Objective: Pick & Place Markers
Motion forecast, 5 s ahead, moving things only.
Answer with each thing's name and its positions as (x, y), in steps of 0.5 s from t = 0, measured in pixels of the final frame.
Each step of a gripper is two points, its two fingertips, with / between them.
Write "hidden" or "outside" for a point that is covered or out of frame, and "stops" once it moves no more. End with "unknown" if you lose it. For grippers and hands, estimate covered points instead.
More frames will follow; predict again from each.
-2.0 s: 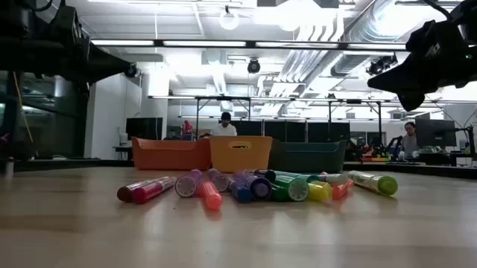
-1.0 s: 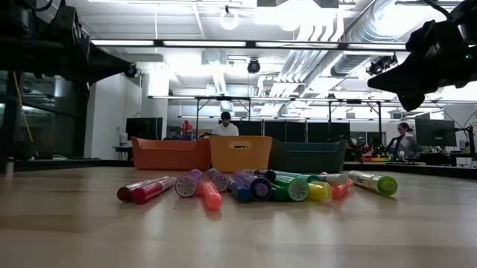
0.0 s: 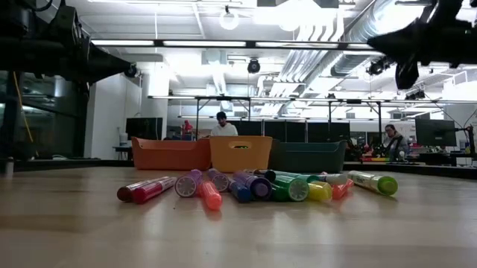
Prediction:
lime green marker: (372, 182) (372, 182) (372, 182) (372, 182) (372, 182) (372, 182) (372, 182) (372, 182) (376, 182) (390, 183) (421, 184)
robot's right gripper: (367, 40)/(367, 40) (367, 32)/(367, 32) (324, 50)/(324, 50) (293, 99)/(293, 99) (309, 130)/(309, 130) (354, 143)/(355, 144) (368, 146)/(390, 150) (346, 167)/(380, 175) (352, 182)/(387, 187) (374, 188)/(409, 190) (398, 191)/(424, 192)

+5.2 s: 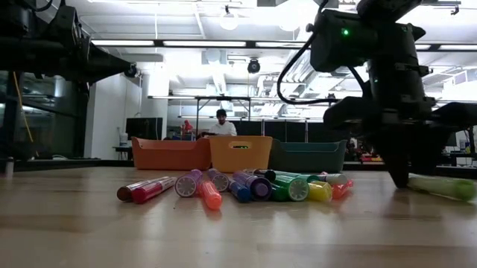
lime green marker: (438, 185) (432, 182) (391, 163) (352, 143) (327, 126) (314, 128) (304, 130) (303, 137) (307, 144) hidden hidden
robot's right gripper: (406, 192)/(424, 192) (396, 189)/(402, 189) (357, 175)/(360, 176) (327, 140)/(326, 140) (314, 126)/(313, 124) (297, 132)/(296, 129) (293, 134)/(292, 131) (293, 136)/(293, 135) (301, 150)/(300, 150) (303, 156)/(301, 154) (306, 144)/(304, 141)

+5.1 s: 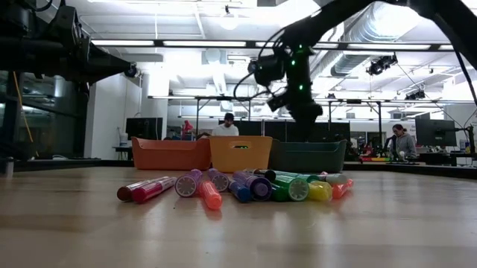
teal highlighter: hidden hidden hidden hidden hidden hidden hidden hidden (316, 177) (312, 168) (285, 138)
robot's right gripper: (308, 140)/(306, 137) (324, 126)/(319, 130) (349, 149)/(332, 150) (340, 166)/(321, 163) (335, 175)/(318, 172) (337, 175)/(319, 172) (336, 183)/(319, 180) (334, 185)/(328, 184) (331, 184)/(327, 184) (323, 173)/(320, 172) (283, 135)/(282, 134)

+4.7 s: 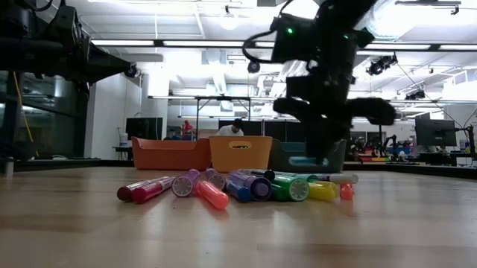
teal highlighter: (309, 162) (270, 123) (258, 123) hidden hidden hidden hidden hidden hidden hidden hidden
robot's right gripper: (312, 162)/(310, 162) (276, 125)/(274, 124) (259, 121)/(258, 121) (256, 135)/(254, 134) (256, 139)/(252, 137) (255, 138)/(250, 135) (257, 118)/(256, 114) (276, 114)/(278, 111) (324, 97)/(320, 95) (363, 86)/(350, 90) (363, 153)/(348, 151)

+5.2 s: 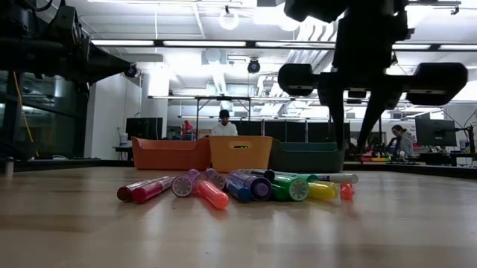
orange-red highlighter: (347, 190) (347, 190) (347, 190) (353, 189) (356, 188) (333, 180) (328, 165) (289, 129) (268, 127) (251, 132) (247, 135)
pen with translucent gray cap: (334, 179) (334, 179) (334, 179) (334, 179) (330, 180) (312, 179) hidden hidden hidden hidden hidden
robot's right gripper: (354, 154)/(340, 152) (363, 175)/(327, 170) (373, 192)/(334, 187) (368, 193)/(347, 191) (362, 191)/(356, 190) (340, 185)/(335, 184) (337, 166)/(333, 166) (299, 135)/(295, 134) (261, 118)/(258, 117) (252, 131)/(249, 130) (252, 135)/(247, 133)

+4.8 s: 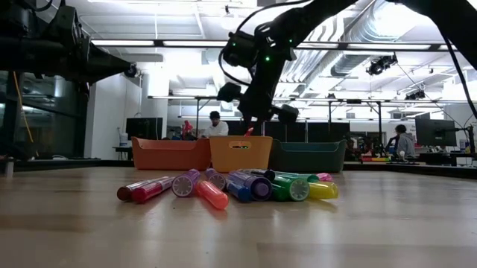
robot's right gripper: (252, 135)/(248, 133) (252, 135)/(247, 133) (252, 117)/(249, 114) (262, 103)/(264, 99) (308, 120)/(303, 118) (320, 131)/(310, 130) (321, 148)/(310, 147) (331, 166)/(306, 163) (327, 181)/(309, 178) (327, 186)/(315, 185) (330, 187)/(325, 186)

